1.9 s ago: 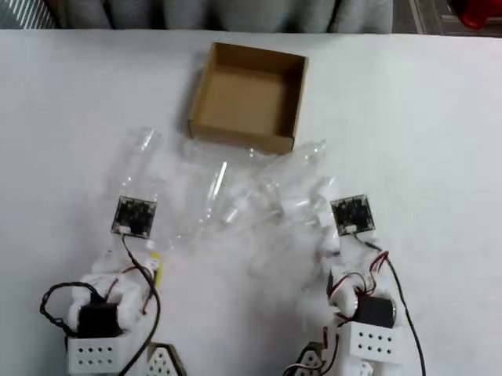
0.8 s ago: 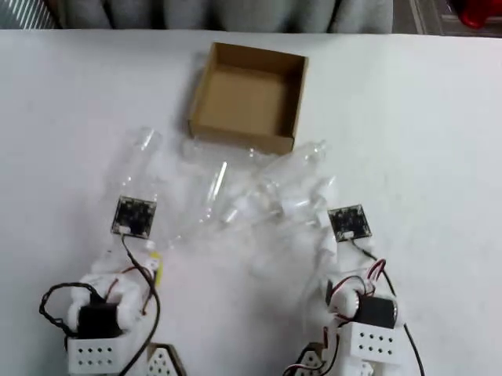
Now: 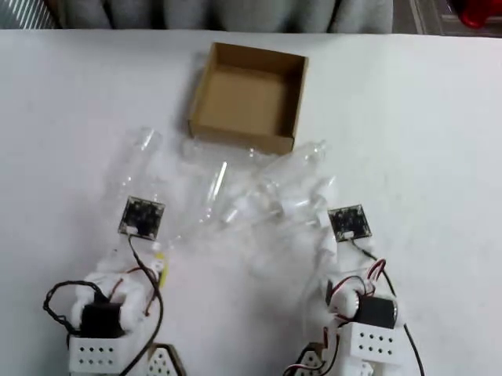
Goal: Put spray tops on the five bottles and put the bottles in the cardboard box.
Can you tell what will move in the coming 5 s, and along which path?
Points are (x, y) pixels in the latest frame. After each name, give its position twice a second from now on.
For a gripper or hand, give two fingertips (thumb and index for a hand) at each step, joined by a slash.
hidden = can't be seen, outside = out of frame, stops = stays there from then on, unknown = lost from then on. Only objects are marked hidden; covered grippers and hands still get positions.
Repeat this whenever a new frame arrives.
clear plastic bottle: (158, 216) (158, 216) (158, 216) (158, 216) (158, 216) (157, 215) (157, 215) (152, 215) (151, 217) (153, 213) (149, 209)
left gripper: (151, 249)/(160, 251) (145, 214)/(155, 215) (115, 190)/(140, 191) (143, 197)/(190, 202) (147, 201)/(181, 203) (145, 201)/(192, 198) (144, 203)/(195, 204) (144, 204)/(179, 207) (140, 206)/(174, 210) (141, 203)/(178, 207) (136, 199)/(173, 202)
right gripper: (335, 262)/(341, 261) (334, 258)/(340, 256) (332, 259)/(337, 256) (331, 261)/(336, 258) (331, 261)/(336, 258) (331, 261)/(336, 258) (331, 261)/(336, 258) (332, 259)/(338, 256) (338, 251)/(344, 248) (358, 211)/(365, 209) (338, 151)/(351, 149)

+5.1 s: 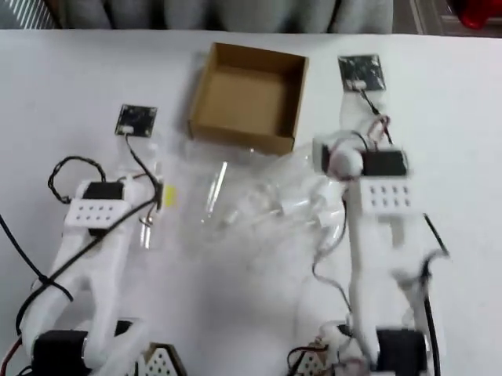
cardboard box: (249, 98) (249, 98) (249, 98) (245, 105) (243, 122) (242, 130) (243, 134) stops
clear plastic bottle: (206, 197) (206, 197) (206, 197) (205, 206) (201, 230) (199, 240) (198, 243) stops
clear plastic bottle: (223, 155) (223, 155) (223, 155) (220, 163) (219, 185) (219, 194) (218, 198) stops
clear plastic bottle: (291, 168) (291, 168) (291, 168) (293, 175) (297, 188) (298, 193) (300, 197) stops
white spray top: (241, 208) (241, 208) (241, 208) (241, 210) (241, 219) (241, 223) (242, 229) stops
white spray top: (293, 207) (293, 207) (293, 207) (293, 209) (294, 220) (294, 225) (296, 231) (297, 233) (298, 235) (303, 231) (304, 229)
right gripper: (332, 139)/(347, 136) (314, 130)/(331, 127) (296, 121)/(315, 117) (292, 125)/(301, 122) (292, 136)/(299, 135) (291, 142)/(298, 141) (292, 149)/(299, 147) (295, 140)/(305, 138) (321, 196)/(337, 194) (328, 244)/(347, 242) (331, 247)/(347, 245)

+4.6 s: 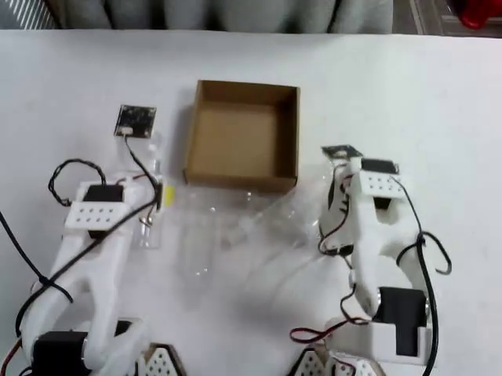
clear plastic bottle: (147, 206) (147, 206) (147, 206) (144, 198) (141, 190) (158, 165) (195, 165) (213, 177) stops
white spray top: (330, 247) hidden hidden hidden hidden (394, 99) (366, 54) (301, 23) (262, 32) (247, 45) (247, 46)
left gripper: (133, 196)/(170, 200) (133, 196)/(170, 200) (133, 196)/(170, 200) (129, 181)/(170, 184) (126, 166)/(170, 168) (145, 133)/(193, 142) (185, 134)/(232, 149) (203, 149)/(249, 165) stops
right gripper: (329, 253)/(347, 250) (331, 246)/(346, 244) (333, 239)/(345, 238) (340, 225)/(353, 224) (347, 211)/(361, 209) (369, 137)/(390, 137) (353, 36)/(384, 41) (289, 0)/(324, 2) (249, 10)/(282, 10) (233, 27)/(264, 26) (234, 27)/(265, 27)

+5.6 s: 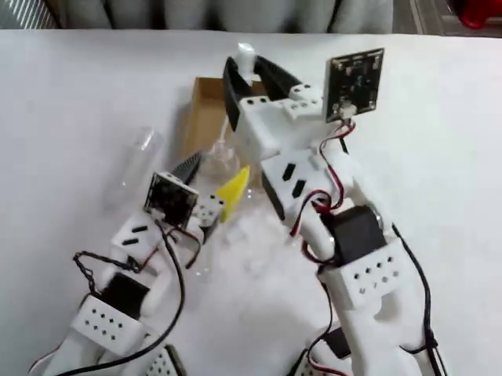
clear plastic bottle: (213, 178) (213, 179) (213, 179) (214, 179) (213, 179) (208, 176) (203, 173) (198, 167) (198, 158) (202, 149) (198, 158)
white spray top: (242, 76) (236, 109) (232, 134) (231, 135) (229, 134) (216, 128) (203, 123) (190, 117) (190, 108) (193, 99) (183, 121)
left gripper: (203, 151)/(249, 166) (204, 153)/(249, 168) (203, 153)/(249, 168) (203, 152)/(249, 167) (201, 151)/(248, 166) (193, 150)/(241, 160) (185, 149)/(233, 155) (176, 146)/(226, 147) (176, 137)/(227, 137) (179, 128)/(231, 128) (174, 136)/(226, 138)
right gripper: (230, 57)/(256, 56) (225, 99)/(249, 98) (222, 114)/(252, 107) (255, 100)/(274, 96) (270, 106)/(277, 104) (270, 131)/(278, 128) (271, 155)/(278, 153) (252, 178)/(258, 176) (228, 187)/(234, 184) (214, 191)/(219, 188) (216, 192)/(220, 189)

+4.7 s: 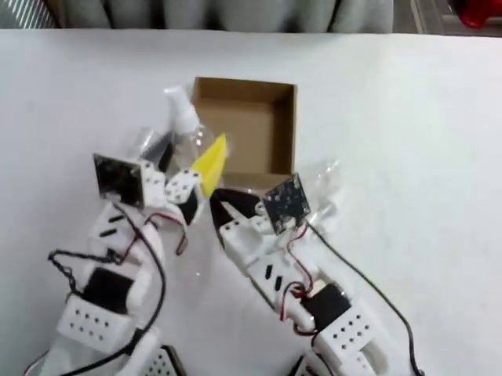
clear plastic bottle: (195, 154) (199, 161) (215, 147) (213, 103) (212, 60) (212, 79) (215, 88) (216, 88) (216, 83) (216, 90) (217, 92)
white spray top: (182, 111) (184, 128) (208, 103) (207, 58) (206, 13) (205, 35) (209, 46) (210, 47) (209, 42) (210, 49) (213, 52)
left gripper: (172, 132)/(224, 133) (175, 139)/(227, 141) (198, 123)/(244, 126) (199, 78)/(242, 80) (199, 33)/(240, 34) (196, 56)/(232, 58) (199, 66)/(234, 67) (200, 66)/(235, 67) (199, 60)/(235, 62) (200, 67)/(235, 69) (200, 69)/(237, 72)
right gripper: (212, 192)/(217, 189) (218, 193)/(223, 190) (251, 183)/(256, 181) (265, 178)/(271, 176) (279, 173)/(286, 171) stops
hand on the left: outside outside outside outside (108, 365)/(143, 352) (130, 353)/(154, 341) (136, 329)/(158, 320) (139, 320)/(160, 312) (141, 319)/(160, 311) (151, 323)/(169, 317) (151, 326)/(170, 325)

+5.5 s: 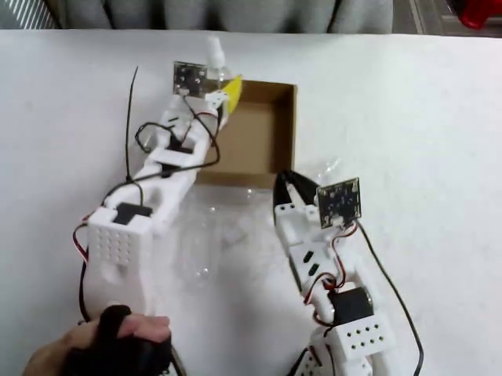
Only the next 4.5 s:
white spray top: (216, 53) (218, 64) stops
left gripper: (201, 70)/(241, 74) (202, 79)/(249, 88) (202, 79)/(258, 92) (181, 107)/(243, 121) (160, 134)/(228, 149) (139, 162)/(213, 178) (110, 173)/(134, 174) (107, 143)/(128, 146) (114, 121)/(133, 128) (117, 123)/(141, 134)
hand on the left: (149, 329)/(169, 334) (136, 331)/(166, 342) (121, 333)/(161, 345) outside outside outside outside outside (55, 374)/(75, 360) outside

